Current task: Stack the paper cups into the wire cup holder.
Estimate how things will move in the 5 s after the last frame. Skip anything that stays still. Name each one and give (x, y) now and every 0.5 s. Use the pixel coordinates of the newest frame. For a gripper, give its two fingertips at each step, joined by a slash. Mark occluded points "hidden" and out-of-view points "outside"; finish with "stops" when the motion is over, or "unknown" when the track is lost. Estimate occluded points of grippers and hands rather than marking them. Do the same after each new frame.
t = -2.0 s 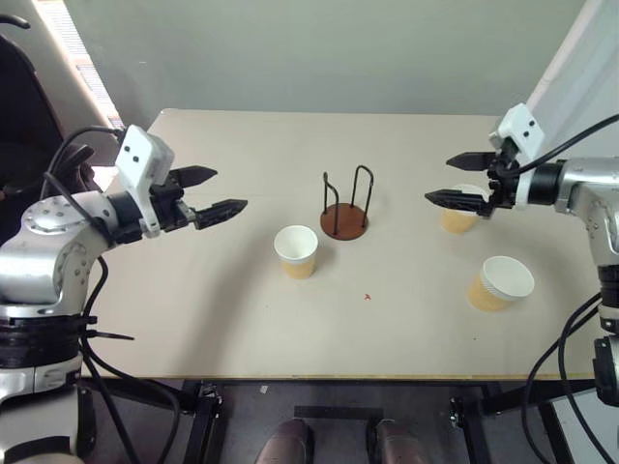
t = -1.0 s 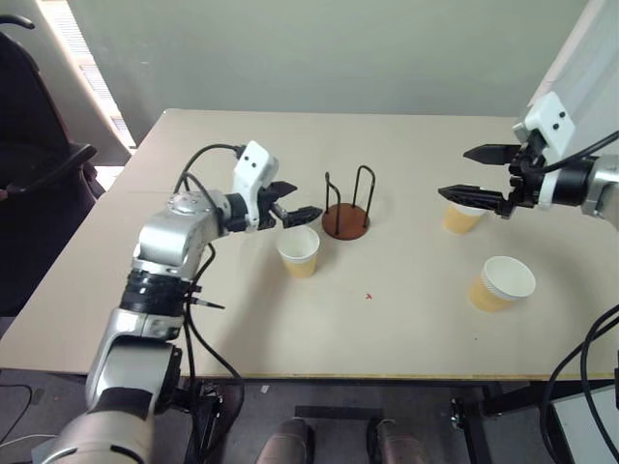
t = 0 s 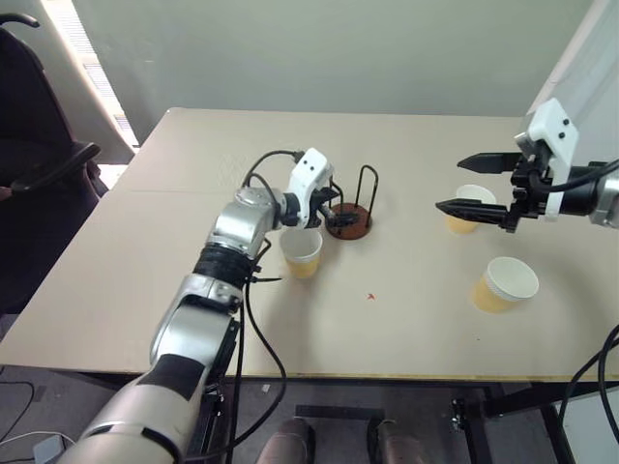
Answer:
wire cup holder with wooden base: (348, 207) (348, 207) (351, 206) (382, 237) (400, 276) (396, 279) stops
yellow and white paper cup: (467, 209) (467, 209) (467, 209) (467, 209) (467, 209) (467, 209) (467, 209) (467, 209) (467, 209) (465, 208) (438, 181)
left gripper: (339, 193)/(360, 217) (352, 193)/(367, 205) (353, 196)/(357, 199) (380, 224)/(384, 229) (399, 262)/(402, 267) (377, 268)/(383, 297) (357, 231)/(368, 269) (317, 187)/(335, 223) (315, 183)/(335, 218) (313, 188)/(330, 224) (319, 207)/(325, 251)
right gripper: (457, 164)/(435, 204) (462, 169)/(439, 208) (462, 169)/(440, 208) (515, 177)/(494, 220) (512, 190)/(494, 240) (482, 196)/(468, 245) (470, 170)/(454, 214) (463, 184)/(450, 218) (461, 196)/(455, 229) (462, 209)/(458, 218) (455, 184)/(441, 203)

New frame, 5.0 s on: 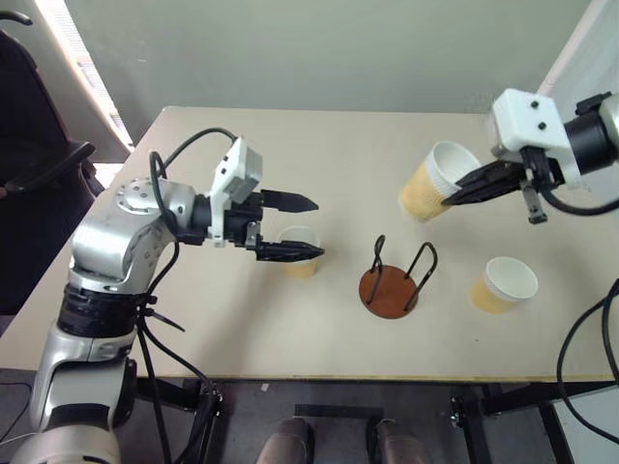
yellow and white paper cup: (438, 181) (414, 229) (404, 252) (399, 272) stops
yellow and white paper cup: (299, 250) (299, 250) (299, 250) (299, 250) (299, 250) (299, 250) (305, 244) (328, 228) (367, 215) (402, 209) (416, 232)
left gripper: (319, 207)/(325, 251) (320, 210)/(326, 252) (309, 219)/(314, 264) (296, 230)/(300, 278) (298, 231)/(302, 276) (303, 236)/(307, 272) (310, 232)/(314, 266) (337, 220)/(335, 252) (380, 213)/(370, 242) (417, 211)/(402, 239) (431, 232)/(412, 260)
right gripper: (455, 184)/(441, 203) (427, 232)/(419, 249) (414, 210)/(409, 233) (405, 173)/(402, 204) (400, 171)/(397, 205) (401, 174)/(397, 207) (404, 176)/(401, 208) (433, 183)/(429, 217) (463, 192)/(458, 228) (485, 200)/(476, 238) (487, 206)/(476, 242)

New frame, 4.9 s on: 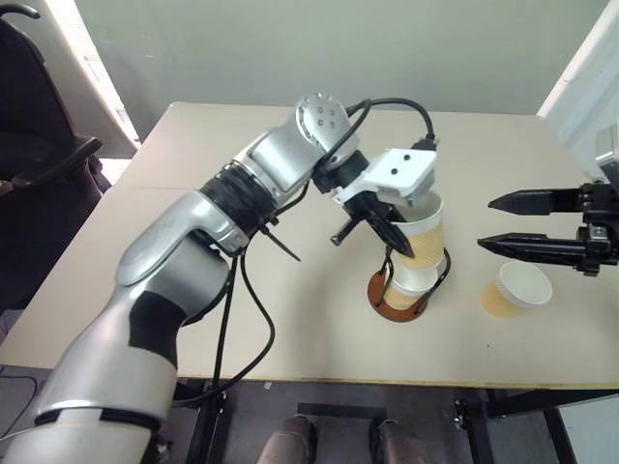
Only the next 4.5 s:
yellow and white paper cup: (417, 228) (413, 247) (410, 264) (409, 271) (409, 271) (409, 271) (409, 271) (405, 271) (401, 271) (399, 271)
yellow and white paper cup: (515, 287) (515, 287) (515, 287) (515, 287) (510, 287) (500, 286) (492, 276) (457, 271) (422, 267) (400, 264)
left gripper: (431, 230)/(414, 257) (428, 242)/(406, 272) (446, 233)/(414, 274) (410, 209)/(386, 255) (356, 197)/(343, 247) (331, 199)/(319, 249) (307, 200)/(298, 250) stops
right gripper: (487, 205)/(477, 242) (486, 208)/(475, 244) (486, 211)/(474, 247) (500, 240)/(487, 273) (510, 268)/(496, 297) (499, 279)/(487, 299) (495, 277)/(483, 291) (457, 269)/(451, 285) (418, 261)/(420, 280) (394, 244)/(404, 276)

